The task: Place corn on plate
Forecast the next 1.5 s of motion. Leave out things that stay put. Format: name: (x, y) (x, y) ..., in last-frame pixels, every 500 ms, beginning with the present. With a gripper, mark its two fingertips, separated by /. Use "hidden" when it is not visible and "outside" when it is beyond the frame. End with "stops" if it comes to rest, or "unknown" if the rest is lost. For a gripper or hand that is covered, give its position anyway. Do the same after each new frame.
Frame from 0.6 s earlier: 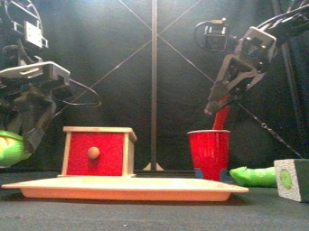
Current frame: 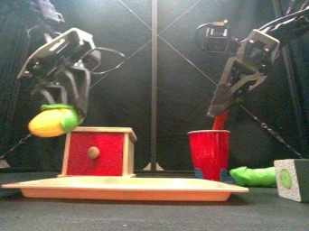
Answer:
yellow toy corn with green husk: (55, 121) (80, 139) (106, 157) (121, 166)
left gripper: (58, 116)/(79, 122) (82, 131)/(106, 136) (107, 147)/(133, 149) (114, 152)/(146, 147)
right gripper: (213, 116)/(209, 115) (216, 116)/(211, 115) (219, 116)/(214, 116) (219, 117)/(215, 116)

